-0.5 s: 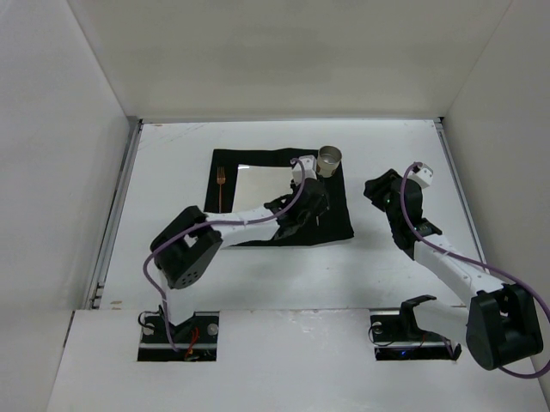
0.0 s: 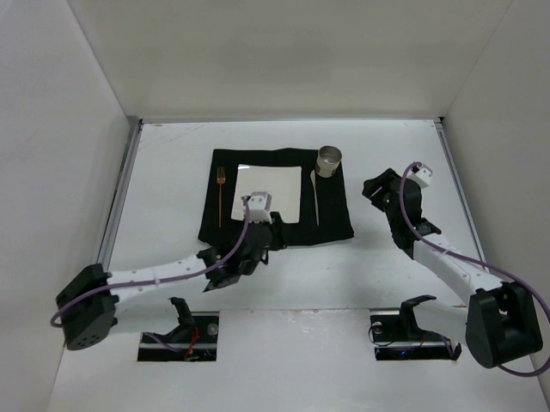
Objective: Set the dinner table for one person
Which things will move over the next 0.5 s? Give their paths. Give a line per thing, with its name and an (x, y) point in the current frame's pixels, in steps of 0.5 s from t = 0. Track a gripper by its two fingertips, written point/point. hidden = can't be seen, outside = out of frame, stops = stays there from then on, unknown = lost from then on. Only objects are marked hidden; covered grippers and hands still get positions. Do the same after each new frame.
robot's left gripper: (276, 224)/(288, 224) (212, 237)/(224, 231)

